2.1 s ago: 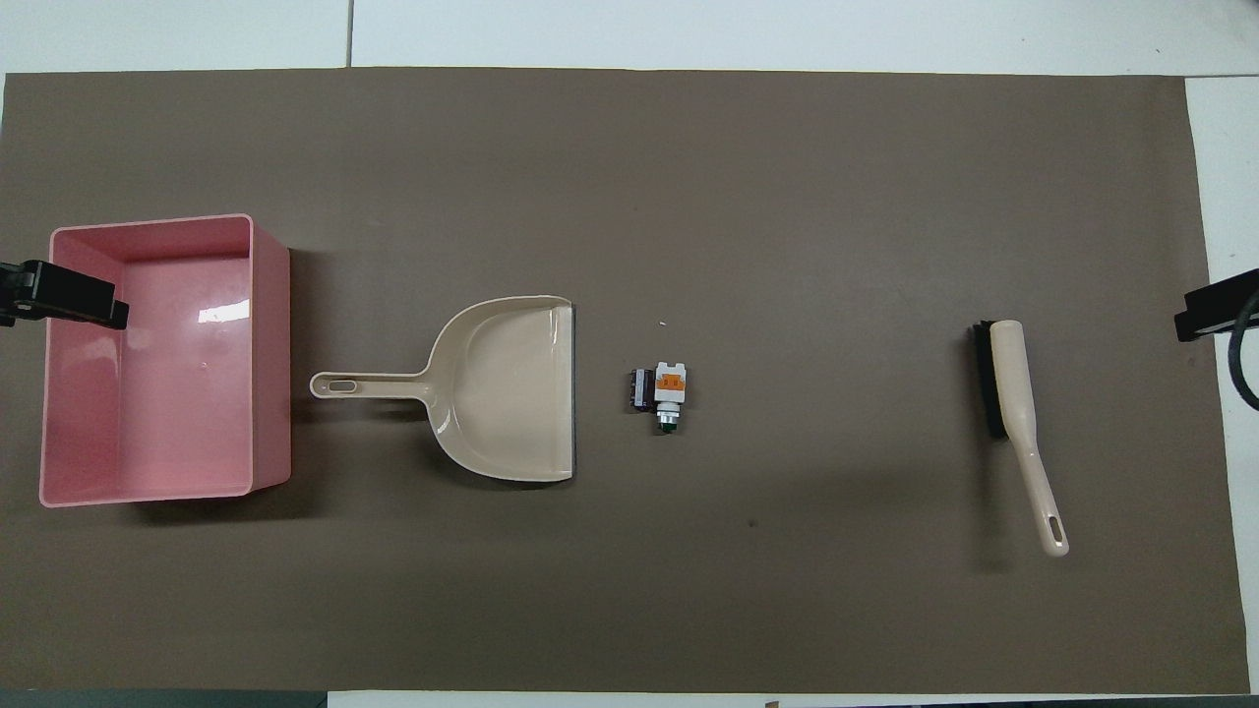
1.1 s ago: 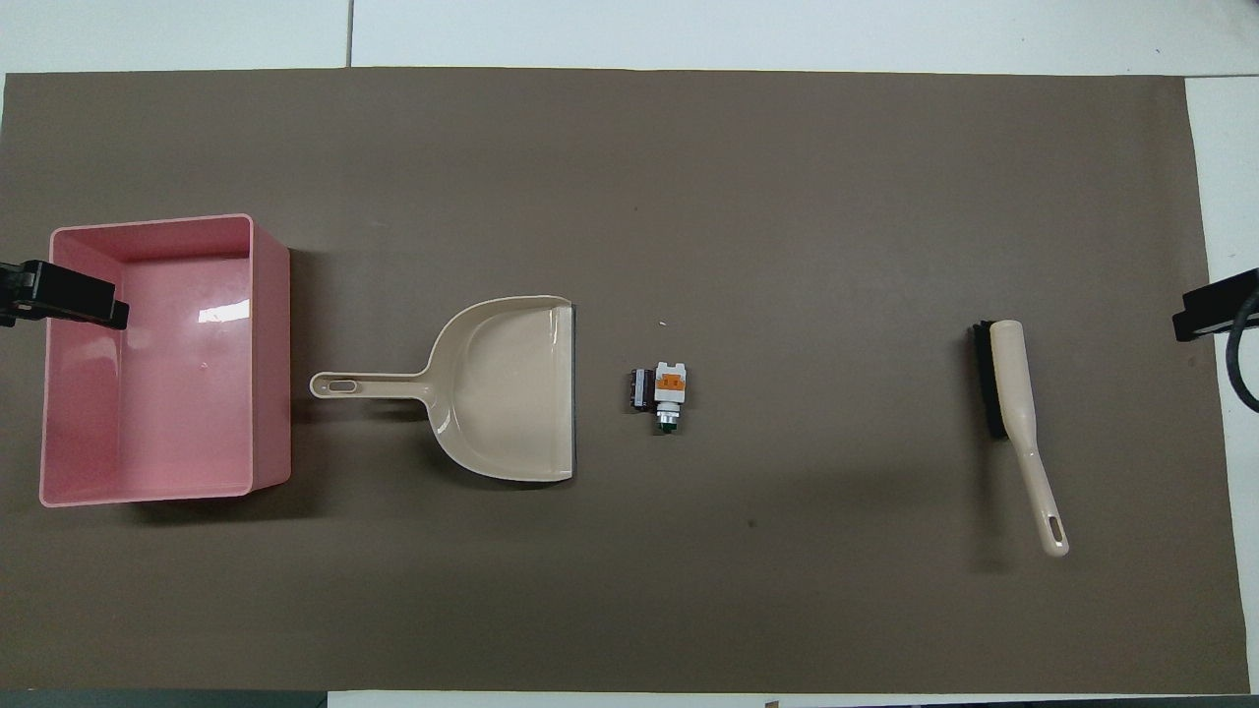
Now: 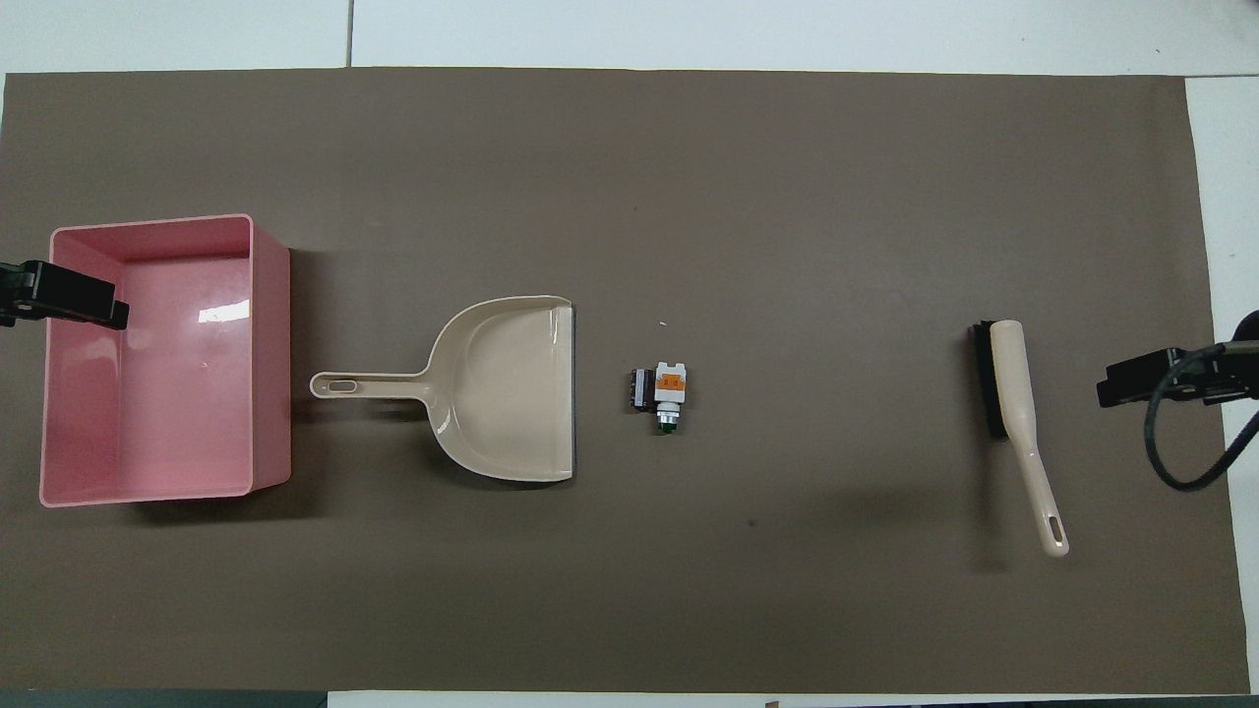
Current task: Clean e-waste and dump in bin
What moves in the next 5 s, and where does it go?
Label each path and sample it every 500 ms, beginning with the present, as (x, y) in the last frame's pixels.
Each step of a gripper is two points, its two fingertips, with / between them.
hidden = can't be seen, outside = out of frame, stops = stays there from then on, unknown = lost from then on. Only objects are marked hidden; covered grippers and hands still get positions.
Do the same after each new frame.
beige dustpan: (486, 387) (486, 387) (486, 387) (486, 387) (486, 387) (486, 387) (486, 387) (486, 387) (485, 381) (463, 372) (483, 382)
beige hand brush with black bristles: (1017, 419) (1017, 419) (1017, 419) (1017, 419) (1017, 419) (1017, 419) (1016, 419) (1013, 419) (1007, 422) (920, 404) (851, 421)
robot's left gripper: (111, 313)/(6, 312) (117, 313)/(12, 310) (184, 332)/(100, 283) (251, 391)/(218, 306) (368, 399)/(364, 320) (387, 412)/(382, 341) (395, 416)/(388, 347) (406, 416)/(399, 357) (405, 404)/(402, 380) (376, 386)/(375, 361) (395, 388)/(395, 362)
robot's right gripper: (1206, 390)/(1107, 393) (1130, 444)/(1045, 450) (1097, 468)/(1022, 473) (1078, 481)/(1012, 488) (1064, 489)/(1008, 496) (1055, 491)/(1011, 496) (1052, 492)/(1017, 496) (1043, 493)/(1025, 496) (1045, 496)/(1025, 499) (952, 482)/(930, 485) (884, 500)/(862, 503)

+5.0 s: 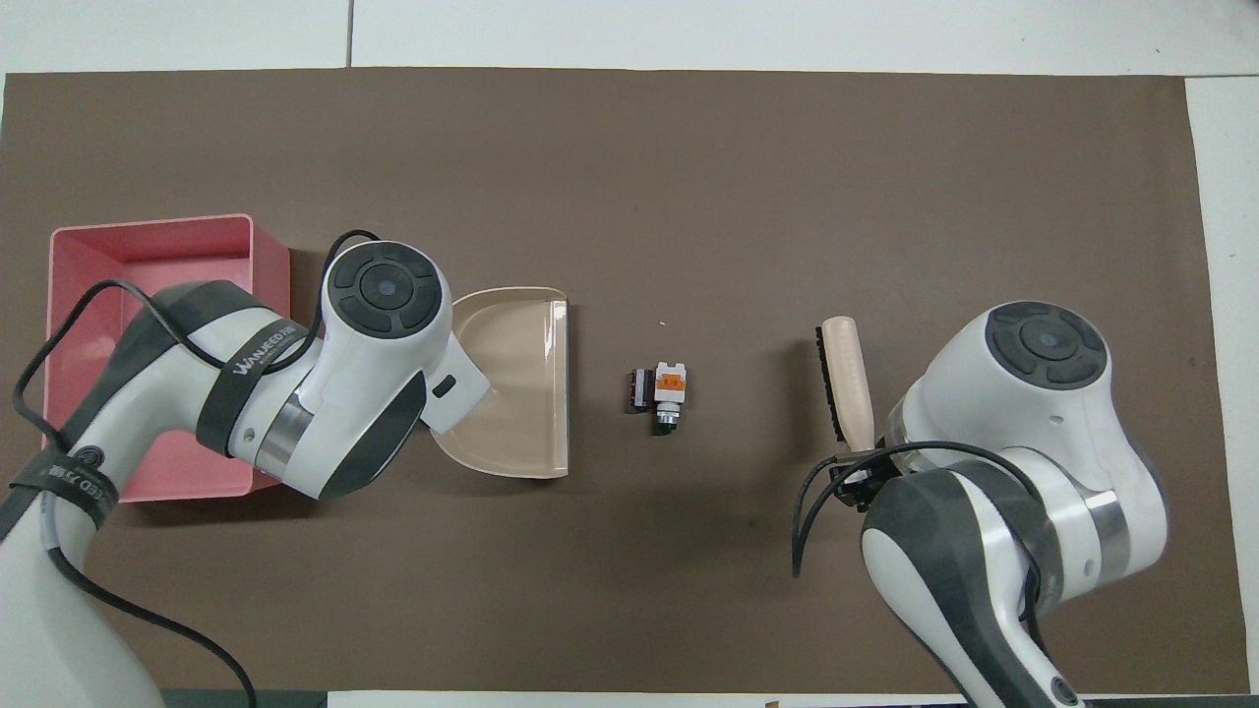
beige dustpan: (482, 382) (517, 389) (519, 389) (519, 391) (519, 393) (519, 393) (519, 393) (519, 393) (519, 393) (515, 390) (493, 373)
beige hand brush with black bristles: (852, 421) (826, 430) (789, 432) (756, 433) (717, 434) (681, 428) (634, 430) (600, 426) (582, 431) (605, 428) (759, 400)
white and orange push-button switch: (671, 395) (671, 395) (671, 395) (671, 395) (671, 395) (650, 391) (610, 389) (578, 391) (561, 390) (549, 386) (530, 369)
small black electrical component: (643, 387) (643, 387) (643, 387) (643, 387) (643, 387) (621, 387) (582, 387) (556, 386) (541, 381) (528, 375) (507, 358)
robot's left gripper: (393, 388)/(393, 362) (438, 392)/(439, 367) (437, 392)/(438, 366) (438, 394)/(439, 369) (438, 396)/(439, 371) (438, 396)/(439, 371) (438, 397)/(439, 372) (437, 399)/(439, 374) (436, 398)/(438, 373) (429, 389)/(432, 364) (410, 373)/(413, 348)
robot's right gripper: (886, 499)/(864, 501) (857, 508)/(835, 511) (811, 510)/(790, 512) (776, 511)/(755, 512) (729, 514)/(709, 515) (689, 509)/(669, 509) (640, 513)/(620, 511) (594, 511)/(574, 507) (566, 517)/(546, 513) (600, 522)/(580, 519) (769, 492)/(746, 491)

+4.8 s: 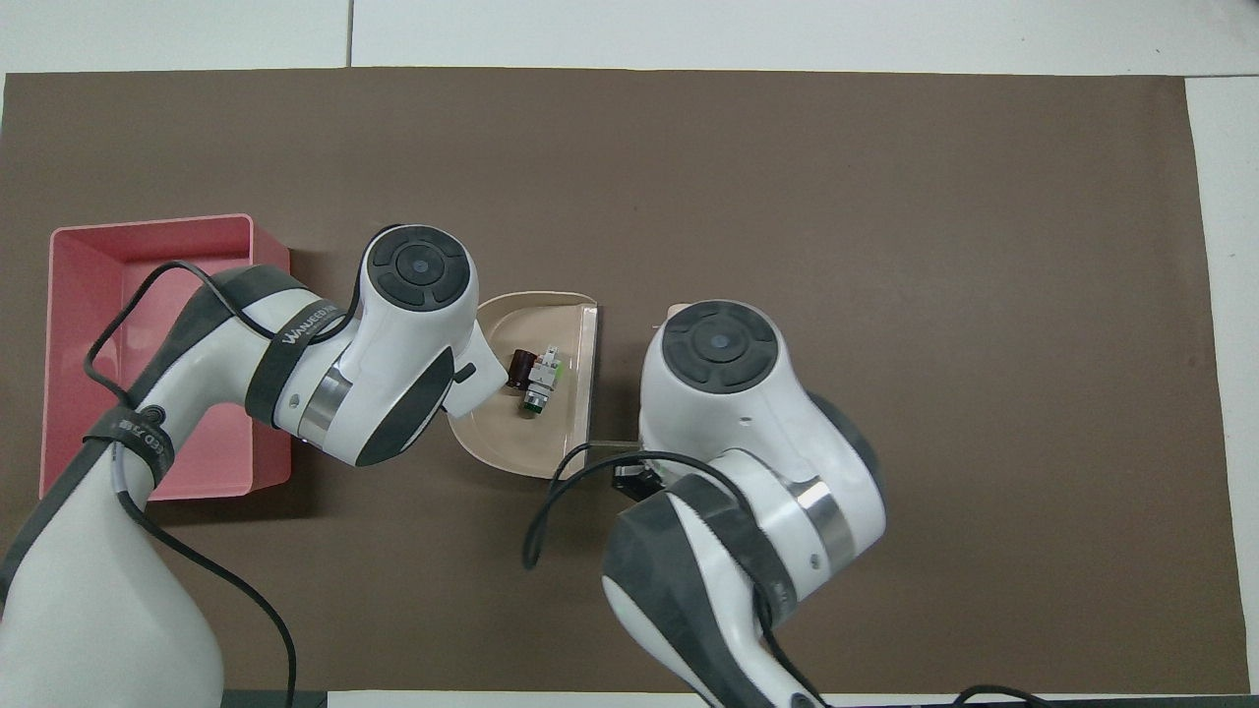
beige dustpan: (506, 384) (461, 351) (331, 317) (146, 307) (43, 327) (32, 349) (38, 357) (80, 346) (279, 365) (444, 380) (487, 386)
beige hand brush with black bristles: (681, 411) (903, 382) (1052, 392) (1030, 406) (1023, 415) (1017, 421) stops
white and orange push-button switch: (543, 380) (497, 349) (372, 315) (189, 304) (90, 321) (169, 352) (250, 389) hidden hidden hidden hidden
small black electrical component: (521, 368) (472, 337) (329, 303) (123, 303) (9, 311) (105, 346) (232, 367) (244, 366) hidden hidden hidden
robot's left gripper: (420, 382)/(423, 358) (370, 354)/(373, 327) (235, 334)/(235, 306) (42, 345)/(38, 315) outside outside outside outside (141, 357)/(148, 326) (351, 380)/(354, 354) (400, 390)/(401, 366)
robot's right gripper: (686, 506)/(664, 504) (936, 464)/(913, 464) (1082, 472)/(1061, 473) (1060, 485)/(1040, 486) (1053, 494)/(1033, 494) (1046, 498)/(1026, 498) (1067, 493)/(1014, 493) (1126, 434)/(1046, 435) (1219, 361)/(1121, 365) outside/(1197, 331) outside/(1196, 331)

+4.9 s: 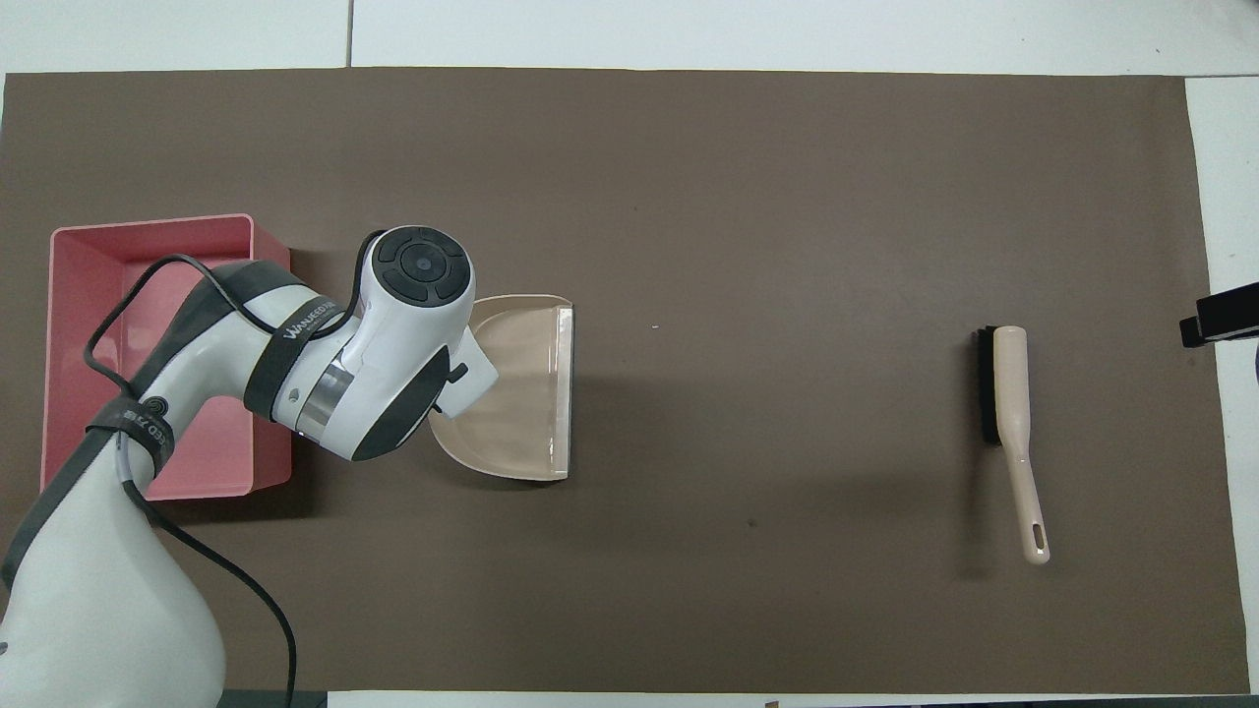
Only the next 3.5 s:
robot's left gripper: (399, 390)/(401, 366) (406, 392)/(408, 368) (406, 408)/(400, 338) (331, 396)/(265, 347) (228, 316)/(135, 309) (91, 283)/outside (52, 299)/outside (58, 299)/outside
robot's right gripper: outside/(1194, 331) outside/(1172, 353) outside/(1160, 355) (1239, 348)/(1122, 356) stops

